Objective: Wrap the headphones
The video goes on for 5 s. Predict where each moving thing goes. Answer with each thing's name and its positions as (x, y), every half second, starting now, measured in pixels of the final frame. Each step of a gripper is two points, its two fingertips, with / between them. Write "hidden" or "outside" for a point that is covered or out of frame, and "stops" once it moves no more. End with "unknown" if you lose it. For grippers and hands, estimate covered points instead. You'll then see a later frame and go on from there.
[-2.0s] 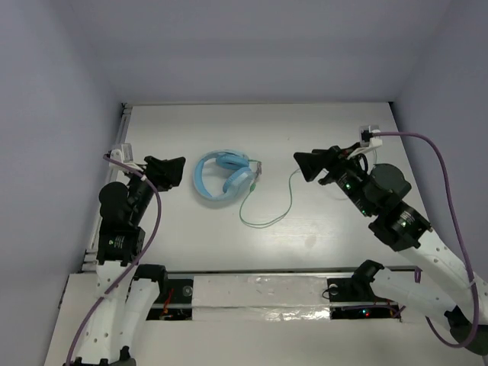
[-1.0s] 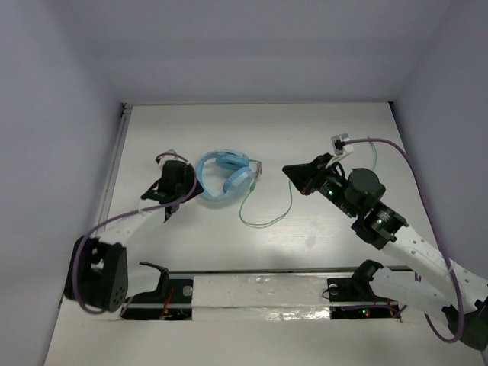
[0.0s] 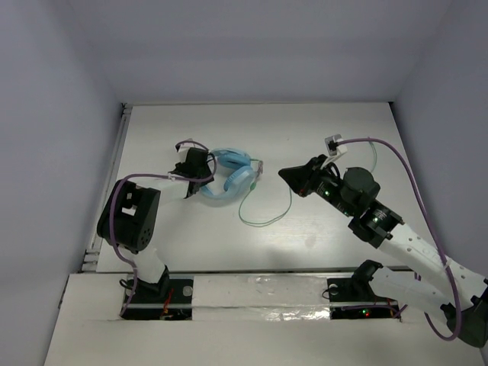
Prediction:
light blue headphones: (226, 174) (230, 172) (235, 136) (231, 121) (226, 104) (212, 81) (202, 74) (202, 81) (210, 106) (244, 144) (251, 172)
green headphone cable: (291, 195) (291, 193) (302, 184) (302, 179) (299, 174) (292, 168) (285, 164) (275, 171) (260, 194) (273, 191) (274, 187)
robot's left gripper: (194, 181)/(206, 177) (201, 178)/(203, 177) (195, 119)/(198, 118) (201, 121)/(204, 121) (195, 102)/(198, 102) (186, 80)/(188, 79) (180, 75)/(182, 74) (179, 92)/(181, 90) (185, 128)/(187, 126) (208, 150)/(211, 149) (220, 168)/(223, 168)
robot's right gripper: (279, 171)/(280, 170) (277, 171)/(277, 171) (260, 184)/(272, 175) (247, 190)/(258, 180) (246, 182)/(256, 175) (252, 174)/(258, 171) (248, 178)/(258, 173) (250, 186)/(250, 186) (229, 220)/(229, 220) (241, 195)/(241, 195) (267, 168)/(267, 168)

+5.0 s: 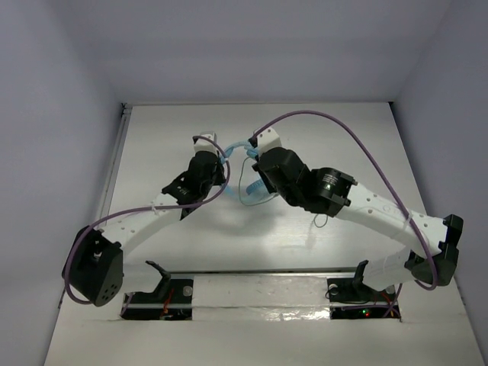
light blue headphones: (251, 172) (264, 196) (265, 200) (261, 190) (261, 165) (252, 138) (250, 119) (239, 98) (229, 113) (240, 164) (248, 193)
green headphone cable: (274, 187) (279, 185) (279, 189) (280, 186) (273, 171) (259, 156) (255, 144) (244, 132) (233, 148) (249, 180) (258, 200)
robot's left gripper: (220, 168)/(223, 168) (231, 185)/(234, 185) (236, 184)/(239, 185) (231, 173)/(233, 173) (230, 148)/(233, 149) (222, 128)/(224, 128) (215, 109)/(218, 108) (201, 93)/(204, 92) (184, 123)/(188, 122) (204, 164)/(208, 163) (215, 185)/(218, 185)
robot's right gripper: (268, 168)/(268, 168) (283, 147)/(283, 147) (279, 152)/(279, 152) (287, 148)/(287, 148) (274, 166)/(283, 163) (256, 180)/(263, 176) (245, 182)/(251, 179) (229, 209)/(229, 209) (227, 227)/(227, 227) (252, 193)/(252, 193) (266, 176)/(267, 175)

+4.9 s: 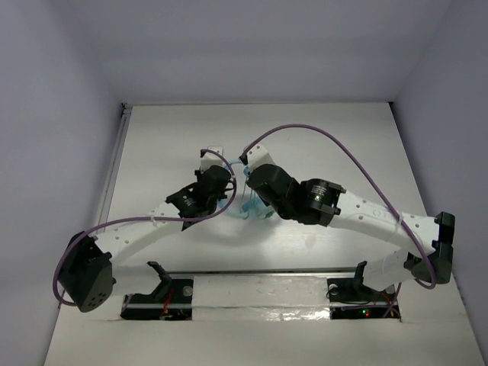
light blue headphones: (247, 189) (252, 204) (261, 211) (262, 213) (255, 206) (253, 209) (258, 211) (256, 194) (252, 183) (253, 172) (254, 159)
green headphone cable: (256, 196) (264, 210) (271, 217) (271, 218) (265, 211) (265, 205) (264, 201) (260, 192) (254, 186) (252, 175) (252, 163)
robot's left gripper: (214, 182)/(217, 182) (218, 194)/(222, 194) (230, 198)/(233, 199) (231, 199)/(234, 200) (222, 186)/(225, 188) (227, 189)/(229, 190) (232, 192)/(235, 194) (227, 177)/(230, 178) (226, 162)/(229, 163) (224, 155)/(227, 156) (219, 137)/(223, 137)
robot's right gripper: (264, 180)/(264, 180) (272, 169)/(272, 169) (276, 163)/(278, 162) (276, 162)/(277, 161) (284, 166)/(291, 164) (293, 160)/(293, 160) (281, 138)/(281, 138) (283, 160)/(283, 160) (259, 176)/(260, 176) (260, 167)/(264, 165) (268, 175)/(268, 175)

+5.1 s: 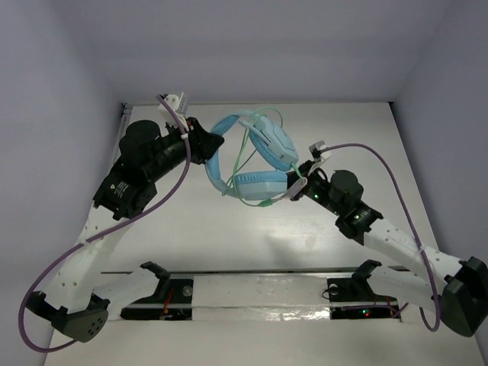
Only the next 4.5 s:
light blue headphones: (254, 156) (253, 157) (254, 157) (249, 147) (249, 154) (249, 167) (256, 153) stops
green headphone cable: (252, 161) (252, 161) (252, 162) (250, 149) (252, 156) (251, 167) (259, 153) stops
robot's left gripper: (219, 136)/(222, 137) (219, 137)/(222, 138) (219, 137)/(222, 138) (214, 145)/(217, 144) (215, 159)/(217, 158) (218, 174)/(220, 173) (219, 161)/(235, 154) (201, 147)/(225, 136) (178, 146)/(194, 143) (160, 165)/(188, 161)
robot's right gripper: (272, 177)/(272, 177) (265, 174)/(274, 168) (259, 170)/(260, 170) (249, 186)/(250, 186) (246, 201)/(247, 201) (249, 205)/(257, 209) (278, 192)/(286, 194) (308, 167)/(308, 167) (332, 157)/(336, 157) (349, 158)/(369, 164)

